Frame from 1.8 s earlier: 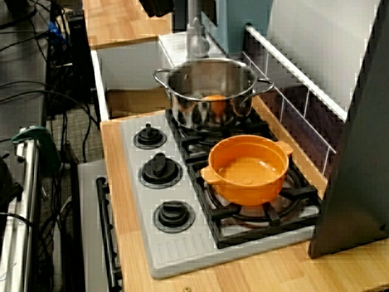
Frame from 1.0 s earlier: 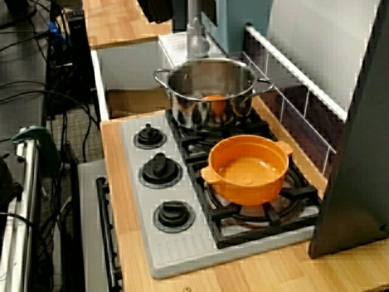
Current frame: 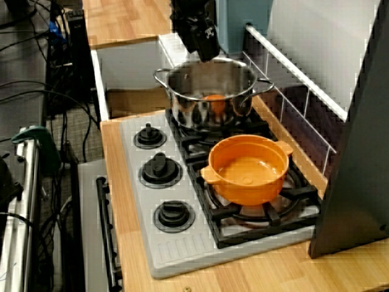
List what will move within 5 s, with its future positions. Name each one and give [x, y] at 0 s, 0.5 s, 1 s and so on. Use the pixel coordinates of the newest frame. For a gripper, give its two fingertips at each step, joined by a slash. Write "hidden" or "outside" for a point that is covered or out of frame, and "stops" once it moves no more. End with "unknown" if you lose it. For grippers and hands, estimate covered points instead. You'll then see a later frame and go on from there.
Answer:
black robot gripper: [209, 60]/[191, 51] [211, 66]/[194, 57] [217, 73]/[199, 63] [221, 80]/[202, 70] [215, 91]/[196, 78] [216, 101]/[199, 88] [219, 102]/[201, 89] [217, 99]/[198, 87] [214, 92]/[194, 81] [213, 82]/[194, 72] [211, 72]/[193, 62]

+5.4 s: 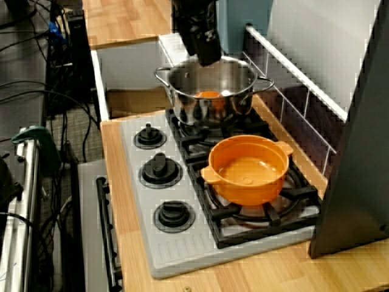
orange two-handled pot: [247, 170] [247, 170] [247, 170] [247, 170] [247, 170] [247, 170] [243, 147] [239, 118] [236, 85] [234, 51] [228, 28]
black robot gripper: [210, 64]/[193, 54] [210, 83]/[195, 73] [220, 101]/[205, 90] [229, 132]/[213, 117] [233, 146]/[220, 134] [235, 155]/[227, 146] [232, 132]/[226, 124] [227, 100]/[222, 94] [223, 70]/[219, 64] [220, 39]/[215, 35] [211, 16]/[207, 12]

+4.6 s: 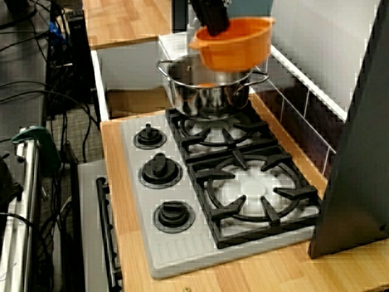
orange two-handled pot: [233, 44] [226, 24] [216, 16] [211, 21] [208, 23] [207, 24] [208, 26] [211, 29] [212, 32] [216, 41] [234, 63]
black robot gripper: [219, 33]/[214, 29] [209, 12]/[205, 7] [198, 4]/[194, 0] [193, 8]/[189, 3] [189, 9]/[185, 5] [189, 8]/[185, 4] [190, 10]/[185, 5] [192, 13]/[188, 9] [194, 16]/[190, 11] [202, 26]/[198, 21] [221, 46]/[216, 41]

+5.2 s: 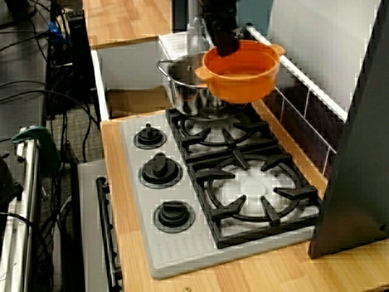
orange two-handled pot: [241, 72] [247, 101] [243, 102] [236, 96] [236, 120] [239, 141] [243, 150] [245, 161] [245, 169] stops
black robot gripper: [229, 54]/[224, 49] [236, 81]/[231, 75] [235, 82]/[231, 76] [230, 78]/[226, 73] [231, 100]/[227, 94] [233, 119]/[229, 112] [236, 127]/[231, 120] [238, 137]/[233, 130] [239, 141]/[231, 132] [236, 137]/[223, 121] [237, 121]/[220, 105]

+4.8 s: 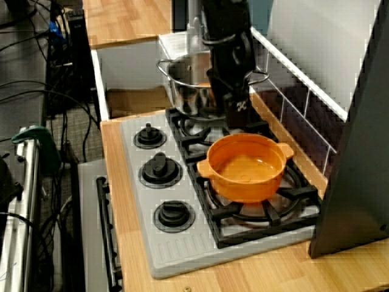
black robot gripper: [238, 127]/[220, 109] [237, 114]/[220, 98] [237, 94]/[219, 80] [226, 83]/[209, 70] [221, 75]/[204, 63] [226, 86]/[209, 73] [229, 92]/[211, 79] [231, 103]/[213, 84] [232, 112]/[212, 88] [230, 120]/[211, 94] [226, 127]/[208, 99]

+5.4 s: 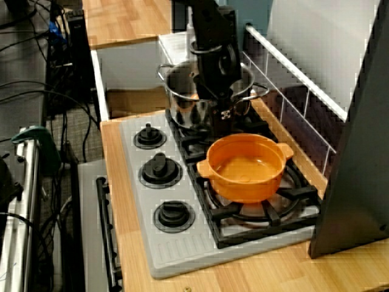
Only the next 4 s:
black robot gripper: [223, 132]/[206, 103] [225, 128]/[207, 100] [228, 122]/[210, 99] [228, 100]/[210, 84] [225, 83]/[207, 72] [222, 72]/[204, 63] [219, 72]/[202, 62] [215, 69]/[199, 59] [213, 74]/[196, 64]

